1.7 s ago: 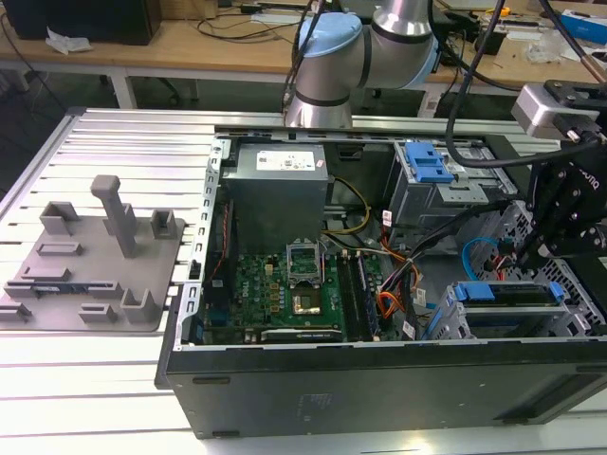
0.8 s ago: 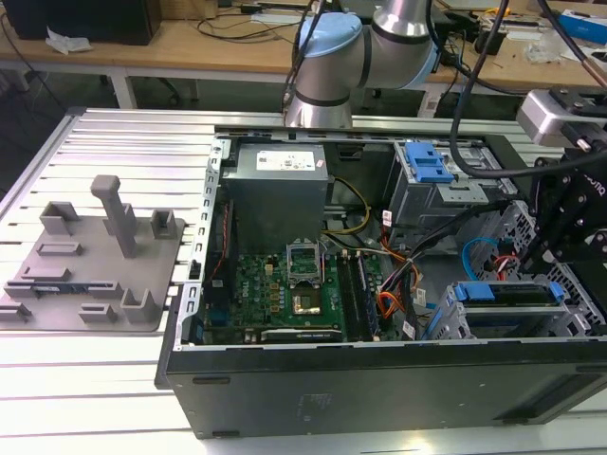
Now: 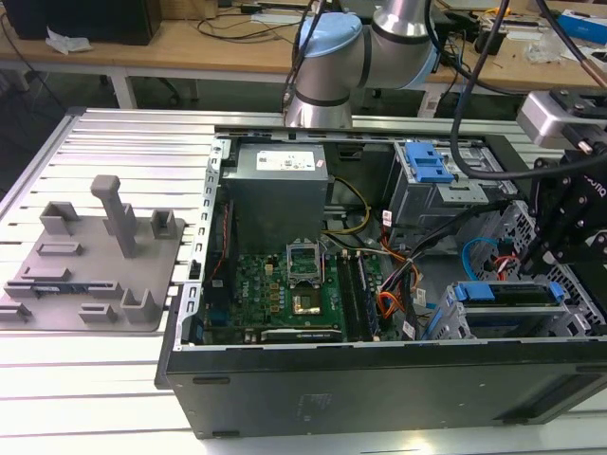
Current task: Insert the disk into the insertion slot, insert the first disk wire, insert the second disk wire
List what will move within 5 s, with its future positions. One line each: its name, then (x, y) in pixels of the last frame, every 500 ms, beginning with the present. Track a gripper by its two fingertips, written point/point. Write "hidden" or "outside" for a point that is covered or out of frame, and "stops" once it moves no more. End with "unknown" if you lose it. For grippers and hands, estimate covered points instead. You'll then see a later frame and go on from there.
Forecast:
gripper: (530, 261)/(532, 266) (530, 263)/(533, 268) (532, 266)/(534, 271) (533, 268)/(535, 273) (533, 270)/(536, 275) (532, 270)/(535, 276) stops

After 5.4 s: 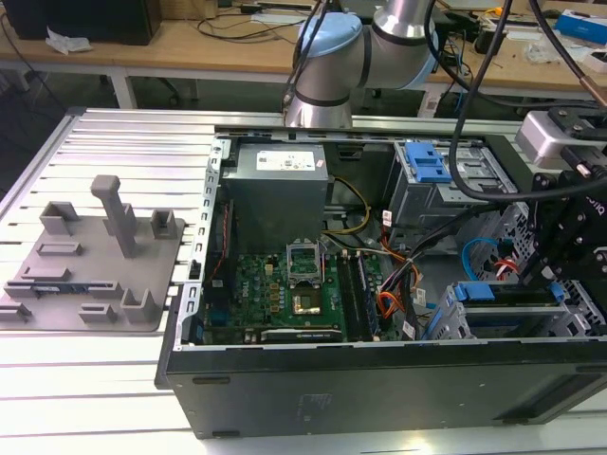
gripper: (529, 275)/(531, 280) (528, 275)/(531, 281) (527, 276)/(530, 281) (526, 278)/(529, 283) (526, 266)/(537, 286) (533, 243)/(554, 278) stops

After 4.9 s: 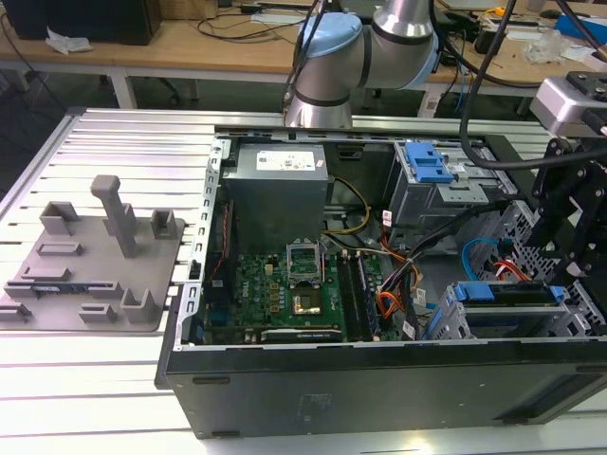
gripper: (533, 242)/(555, 277) (532, 233)/(556, 264) (531, 232)/(557, 257) (517, 230)/(542, 254) (511, 232)/(536, 253) (505, 229)/(525, 245) (502, 235)/(518, 248) (502, 237)/(518, 249) (499, 239)/(516, 251) (498, 240)/(513, 251) (498, 243)/(510, 252)

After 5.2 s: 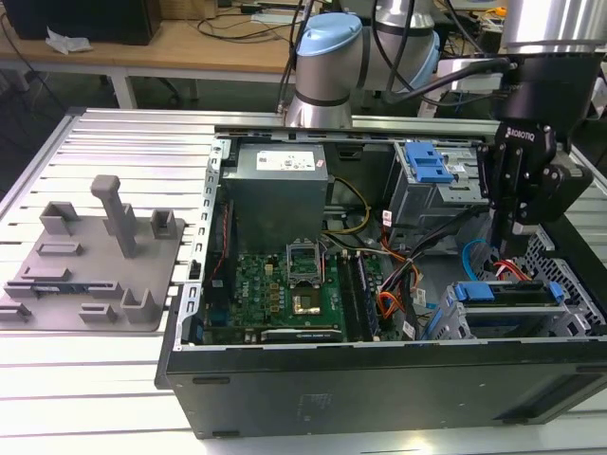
gripper: (498, 243)/(509, 252) (497, 243)/(508, 252) (496, 243)/(507, 252) (499, 246)/(503, 249) (497, 246)/(501, 249) (496, 247)/(499, 250) (495, 245)/(498, 249) (494, 242)/(496, 246) (498, 236)/(501, 240) (504, 246)/(506, 250) (511, 259)/(513, 264)

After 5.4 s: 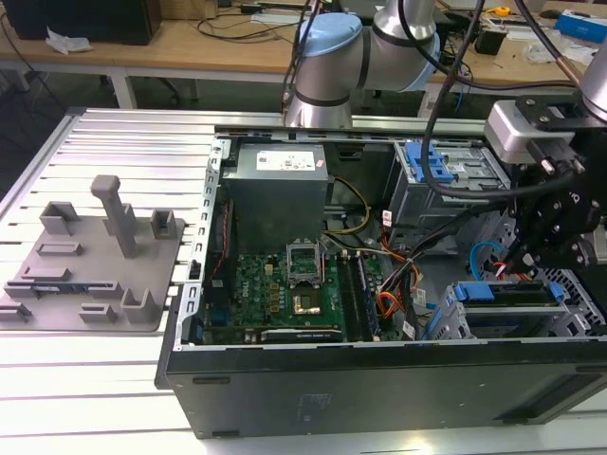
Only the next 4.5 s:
gripper: (512, 261)/(514, 266) (512, 260)/(514, 265) (511, 261)/(514, 266) (511, 262)/(514, 267) (512, 265)/(515, 270) (512, 268)/(515, 273) (512, 270)/(515, 275) stops

